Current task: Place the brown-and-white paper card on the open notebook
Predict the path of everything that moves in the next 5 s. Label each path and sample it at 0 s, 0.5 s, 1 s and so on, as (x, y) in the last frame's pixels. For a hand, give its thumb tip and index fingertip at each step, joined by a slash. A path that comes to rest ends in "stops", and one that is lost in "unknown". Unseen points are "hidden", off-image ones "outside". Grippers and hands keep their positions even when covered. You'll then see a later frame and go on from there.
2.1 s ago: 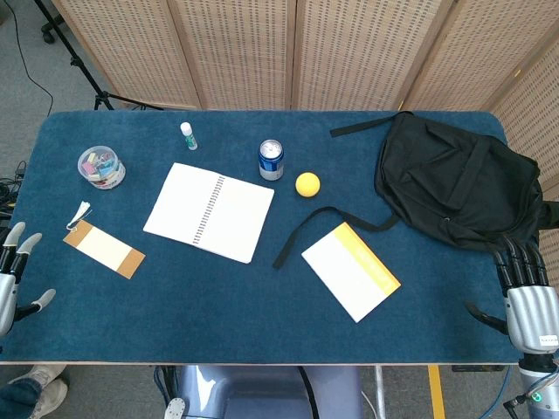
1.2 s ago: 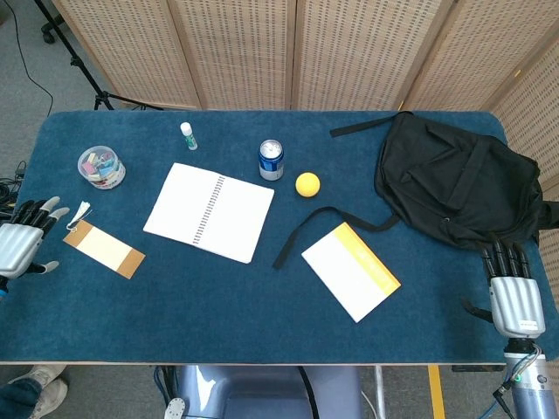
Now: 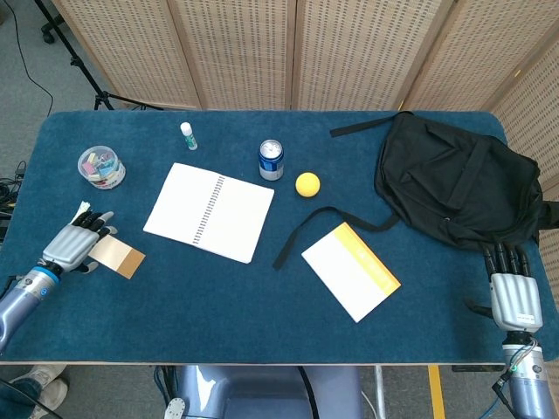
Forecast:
brown-and-white paper card: (104, 249) (105, 247) (119, 217) (184, 180) (217, 198) (217, 209) (222, 211) stops
left robot hand: (97, 264)/(116, 230) (100, 261)/(115, 232) (118, 231)/(135, 207) (190, 193)/(205, 185) (222, 208)/(236, 206) (223, 220)/(237, 219) (231, 221)/(256, 209) (228, 231)/(250, 204) (216, 246)/(230, 193) (226, 226)/(225, 176) (238, 217)/(232, 172)
right robot hand: (465, 302)/(485, 247) (465, 301)/(486, 246) (467, 297)/(490, 245) (475, 293)/(501, 242) (479, 292)/(505, 244) (480, 292)/(507, 244) (479, 292)/(506, 244) (476, 295)/(503, 244) (474, 297)/(499, 244) (476, 297)/(502, 244) (479, 295)/(507, 245)

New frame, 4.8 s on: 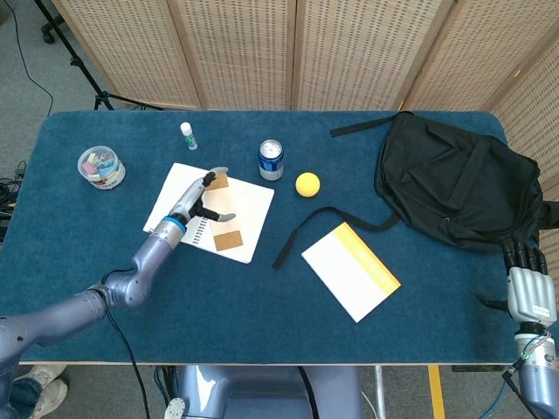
brown-and-white paper card: (222, 211) (222, 211) (226, 213) (232, 217) (233, 217) (233, 217) (233, 217) (233, 217) (229, 215) (227, 213) (223, 211)
left robot hand: (234, 216)/(227, 170) (244, 219)/(238, 174) (250, 223)/(246, 179) (258, 230)/(257, 184) (261, 237)/(264, 186) (238, 272)/(253, 219) (226, 301)/(250, 249) (233, 309)/(258, 258) (224, 307)/(250, 258) (214, 306)/(245, 260) (206, 304)/(240, 261)

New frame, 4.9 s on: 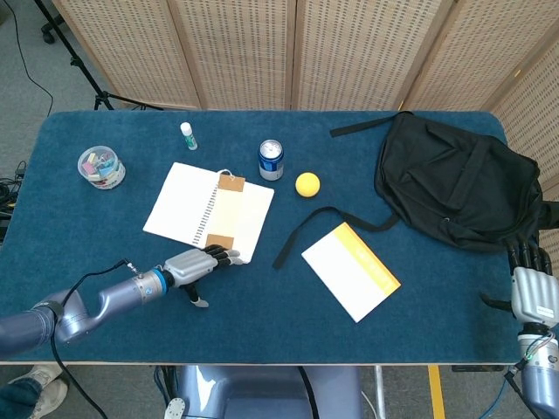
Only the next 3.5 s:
left robot hand: (208, 305)/(242, 262) (201, 300)/(234, 258) (202, 306)/(240, 267) (203, 306)/(243, 270) (199, 301)/(241, 267) (195, 301)/(237, 266) (194, 299)/(236, 261) (160, 282)/(180, 229)
right robot hand: (480, 295)/(509, 244) (480, 295)/(508, 244) (480, 295)/(508, 244) (480, 294)/(508, 244) (479, 294)/(508, 244) (479, 294)/(508, 244) (477, 293)/(507, 244) (468, 293)/(495, 240)

